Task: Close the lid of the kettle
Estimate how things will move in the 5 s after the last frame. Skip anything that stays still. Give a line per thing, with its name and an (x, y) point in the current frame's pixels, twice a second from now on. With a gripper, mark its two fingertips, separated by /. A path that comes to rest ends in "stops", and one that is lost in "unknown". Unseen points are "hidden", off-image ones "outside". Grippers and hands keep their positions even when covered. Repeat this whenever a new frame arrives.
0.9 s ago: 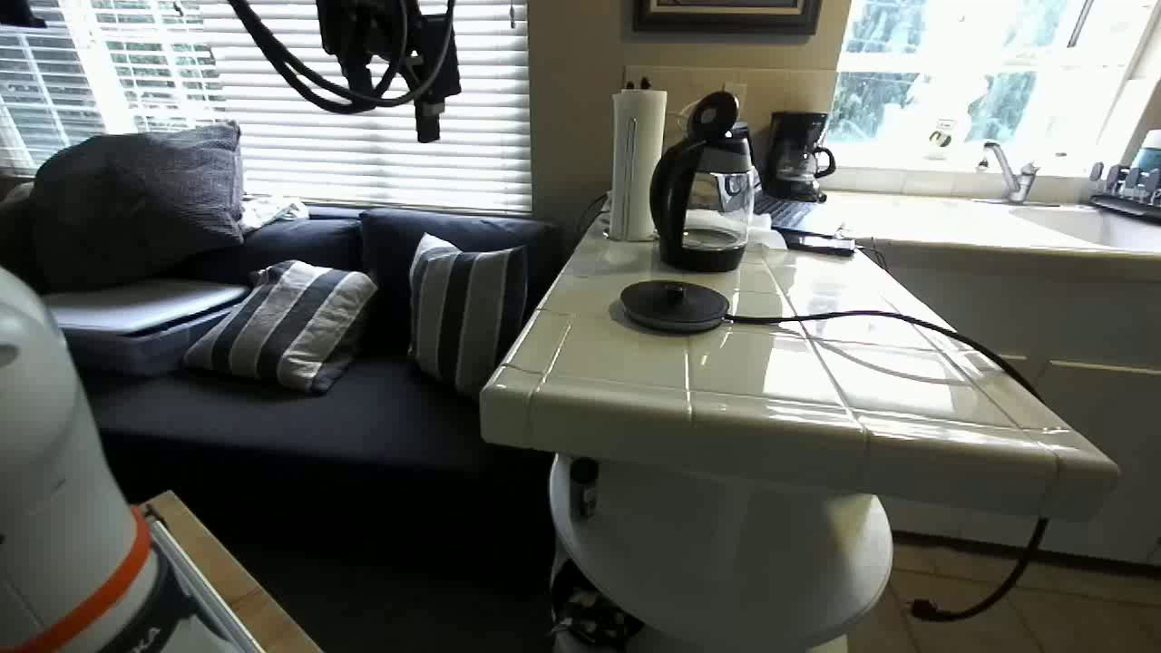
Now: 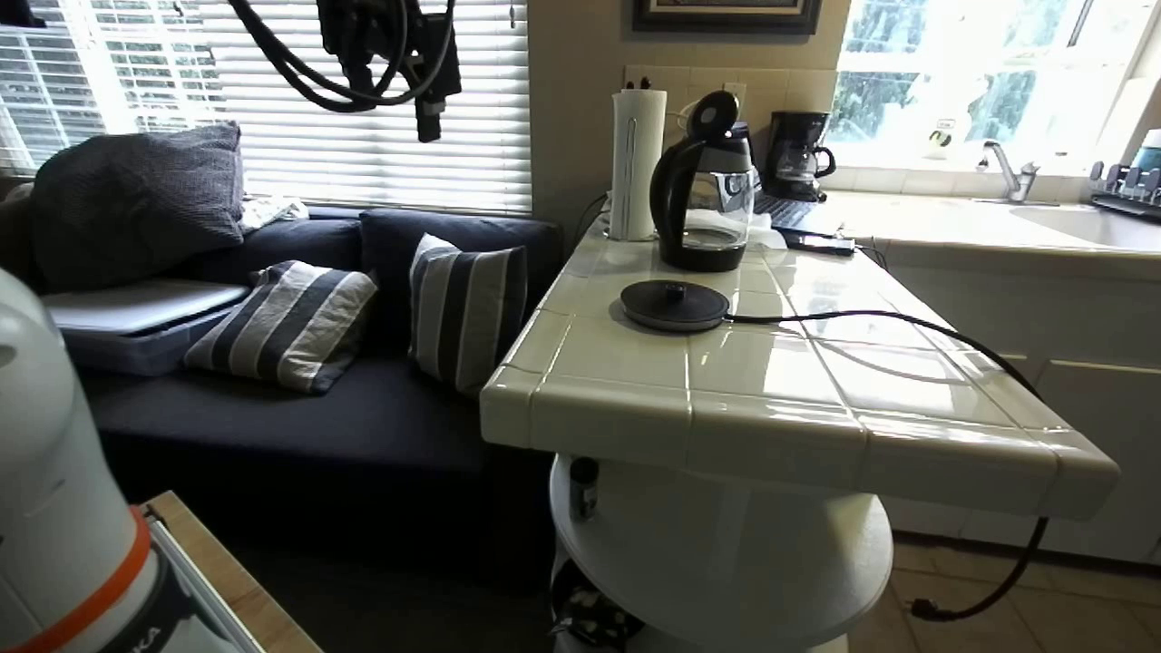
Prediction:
gripper: (430, 142)/(370, 114) (519, 117)/(463, 109) (617, 107)/(564, 111) (666, 111)/(617, 113) (672, 111)/(625, 112) (719, 91)/(676, 93) (724, 96)/(706, 95) (711, 97)/(711, 97) (730, 103)/(729, 103) (739, 122)/(739, 122) (739, 125)/(739, 125)

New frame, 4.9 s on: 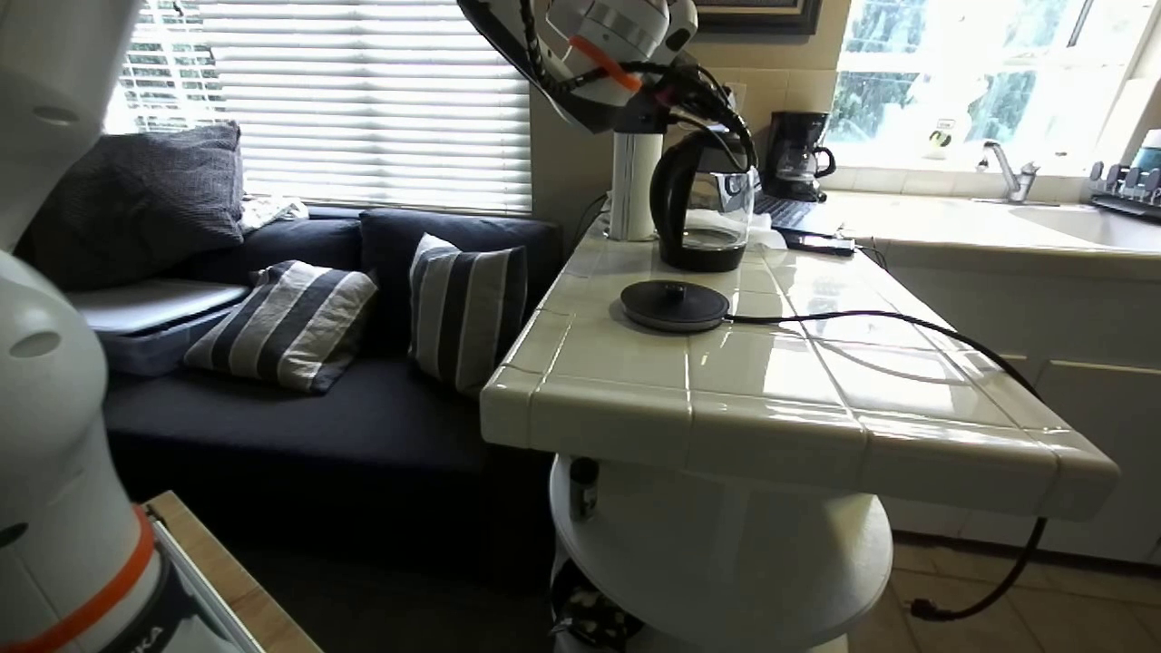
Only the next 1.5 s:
gripper: (739, 125)/(739, 125) (730, 112)/(730, 112) (703, 92)/(701, 93) (693, 89)/(668, 96)

